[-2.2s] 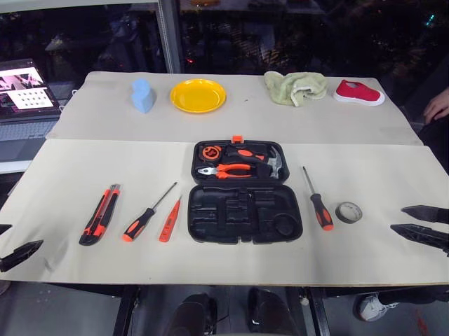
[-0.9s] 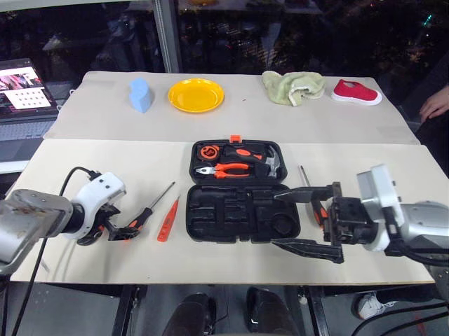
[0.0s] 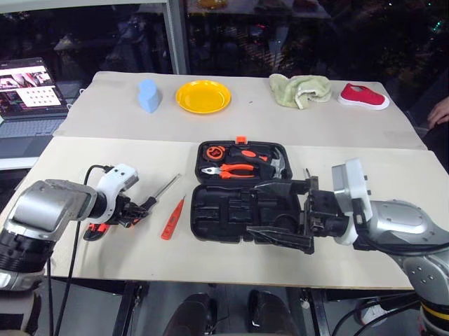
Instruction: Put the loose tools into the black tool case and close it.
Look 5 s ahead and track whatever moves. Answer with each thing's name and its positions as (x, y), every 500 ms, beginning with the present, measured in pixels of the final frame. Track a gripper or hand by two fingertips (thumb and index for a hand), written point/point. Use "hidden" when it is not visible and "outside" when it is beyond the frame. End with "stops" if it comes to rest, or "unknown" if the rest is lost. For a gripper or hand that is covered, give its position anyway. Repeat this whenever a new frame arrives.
black and orange screwdriver: (149, 203) (196, 184) (223, 184) (231, 191) stops
left gripper: (139, 207)/(148, 213) (181, 183)/(185, 192) (208, 180)/(209, 189) (217, 186)/(216, 195) (220, 187)/(220, 198) (227, 188)/(225, 196) (231, 184)/(229, 190) (232, 186)/(230, 190) (235, 190)/(233, 193) (238, 190)/(235, 194) (226, 177)/(222, 189)
right gripper: (254, 187)/(246, 228) (278, 185)/(266, 220) (299, 190)/(280, 220) (305, 196)/(284, 224) (306, 196)/(285, 224) (306, 196)/(285, 223) (307, 196)/(286, 223) (308, 197)/(286, 223) (308, 197)/(287, 222) (309, 196)/(287, 221) (347, 210)/(320, 226)

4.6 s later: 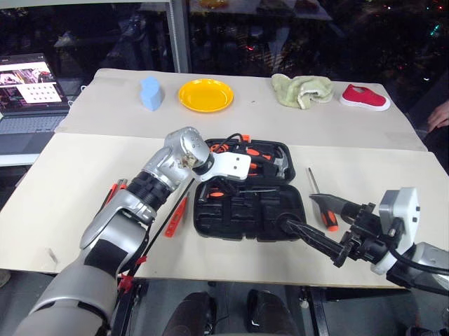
black and orange screwdriver: (234, 192) (234, 192) (232, 192) (229, 193) (228, 193) (227, 193) stops
black and orange screwdriver: (323, 204) (323, 204) (320, 203) (317, 202) (312, 200) (288, 190) (264, 180) (254, 197) (253, 200) stops
orange voltage tester pen: (176, 216) (174, 218) (172, 220) (169, 221) (169, 221) (167, 222) stops
black and orange utility knife: (107, 209) (105, 211) (102, 213) (100, 216) (99, 216) (96, 218) (93, 219) stops
left gripper: (238, 190)/(236, 194) (222, 174)/(218, 188) (212, 171)/(208, 197) (211, 180)/(209, 216) (210, 178)/(209, 214) (206, 175)/(204, 211) (202, 172)/(198, 208) (188, 185)/(182, 223) (185, 190)/(180, 228) (188, 186)/(183, 224) (190, 184)/(185, 221)
right gripper: (309, 196)/(287, 221) (356, 214)/(328, 227) (374, 219)/(343, 226) (349, 207)/(322, 216) (325, 202)/(303, 212) (303, 192)/(290, 204) (282, 183)/(278, 196) (270, 189)/(268, 204) (266, 190)/(267, 210) (261, 187)/(262, 204) (256, 186)/(254, 194)
human hand: (438, 126)/(429, 131) (438, 124)/(429, 129) (436, 121)/(427, 127) (433, 119)/(424, 124) (430, 122)/(420, 127) outside outside outside outside outside outside

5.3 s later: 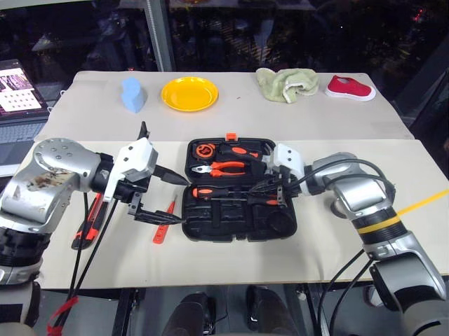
orange voltage tester pen: (165, 223) (163, 223) (163, 223) (161, 225) (163, 222) (164, 222) (164, 220) (160, 207) (167, 194) (197, 200) (220, 206)
left gripper: (190, 184)/(186, 221) (190, 183)/(187, 220) (192, 184)/(189, 220) (175, 192)/(179, 223) (130, 213)/(150, 233) (146, 212)/(166, 228) (152, 213)/(166, 226) (152, 206)/(159, 213) (159, 194)/(163, 201) (188, 197)/(189, 204) (211, 200)/(210, 208)
right gripper: (250, 188)/(249, 192) (246, 194)/(244, 197) (243, 195)/(242, 198) (269, 185)/(268, 192) (260, 186)/(257, 224) (249, 191)/(244, 230) (243, 191)/(235, 229) (249, 191)/(240, 227) (262, 191)/(249, 227) (269, 192)/(253, 225) (274, 192)/(256, 223)
human hand: outside (426, 119)/(421, 123) (424, 123)/(417, 127) (429, 118)/(420, 121) (424, 124)/(414, 125) (423, 127)/(413, 127) (422, 129)/(414, 129) (424, 131)/(415, 131) (427, 131)/(418, 132) stops

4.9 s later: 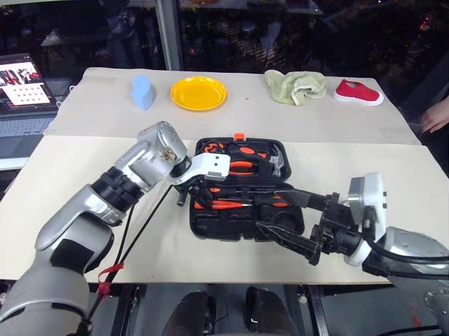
left gripper: (211, 200)/(210, 207) (213, 202)/(212, 211) (220, 169)/(215, 197) (220, 188)/(218, 192) (220, 201)/(218, 204) (218, 201)/(216, 204) (214, 204)/(212, 207) (214, 206)/(212, 210) (218, 195)/(216, 199) (218, 198)/(216, 202) (218, 202)/(215, 206)
right gripper: (274, 192)/(256, 223) (274, 190)/(255, 220) (275, 192)/(257, 223) (281, 197)/(261, 223) (281, 196)/(262, 222) (282, 195)/(263, 219) stops
human hand: (431, 131)/(422, 132) (431, 132)/(422, 133) (431, 132)/(422, 132) (427, 130)/(417, 130) (429, 128)/(418, 129) (429, 129)/(418, 129) (444, 145)/(434, 148) outside outside outside (432, 132)/(424, 137)

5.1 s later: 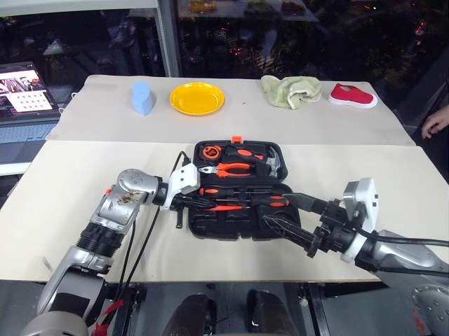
left gripper: (217, 203)/(215, 207) (213, 209)/(211, 213) (213, 209)/(210, 213) (217, 202)/(215, 205) (217, 199)/(215, 202) (214, 196)/(212, 201) (212, 192)/(210, 201) (212, 202)/(207, 210) (210, 204)/(207, 209) (208, 202)/(206, 210) (210, 200)/(208, 215)

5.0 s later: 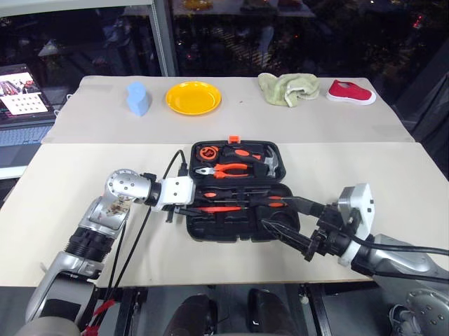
black and orange utility knife: hidden hidden hidden (95, 218) (96, 218) (97, 218) (99, 218) (99, 218) (94, 220) (104, 206) (142, 169)
left gripper: (210, 200)/(208, 215) (210, 190)/(211, 213) (219, 200)/(217, 203) (218, 206)/(216, 209) (218, 205)/(216, 209) (217, 205)/(215, 209) (221, 208)/(219, 211) (200, 203)/(202, 210) (108, 192)/(127, 211) (96, 196)/(118, 207) (142, 160)/(152, 174)
right gripper: (281, 199)/(261, 220) (281, 199)/(261, 220) (282, 198)/(262, 219) (282, 200)/(262, 220) (282, 199)/(262, 220) (281, 198)/(262, 220) (281, 198)/(262, 220) (276, 194)/(258, 219) (253, 184)/(245, 219) (248, 189)/(240, 224) (258, 190)/(248, 223)

